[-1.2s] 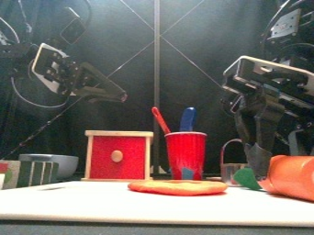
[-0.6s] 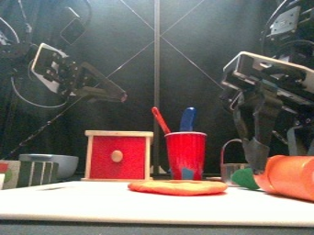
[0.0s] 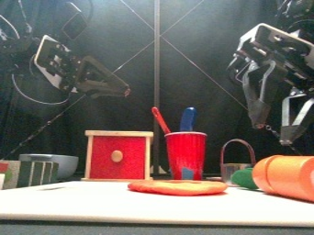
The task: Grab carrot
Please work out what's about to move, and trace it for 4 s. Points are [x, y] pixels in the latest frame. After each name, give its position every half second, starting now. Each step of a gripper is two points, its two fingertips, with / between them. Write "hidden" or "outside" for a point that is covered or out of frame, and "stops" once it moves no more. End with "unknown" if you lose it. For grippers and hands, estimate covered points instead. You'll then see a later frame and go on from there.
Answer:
left gripper: [129, 90]/[126, 95] [129, 75]/[128, 80] [127, 59]/[127, 65] [125, 56]/[125, 61] [124, 56]/[124, 62] [123, 52]/[122, 58] [122, 49]/[121, 54] [120, 49]/[119, 53] [118, 49]/[117, 53]
right gripper: [259, 127]/[285, 144] [239, 83]/[245, 100] [237, 64]/[232, 78] [250, 71]/[246, 87] [266, 78]/[269, 103] [294, 90]/[306, 117] [283, 113]/[312, 137] [262, 136]/[311, 157] [242, 157]/[308, 175]

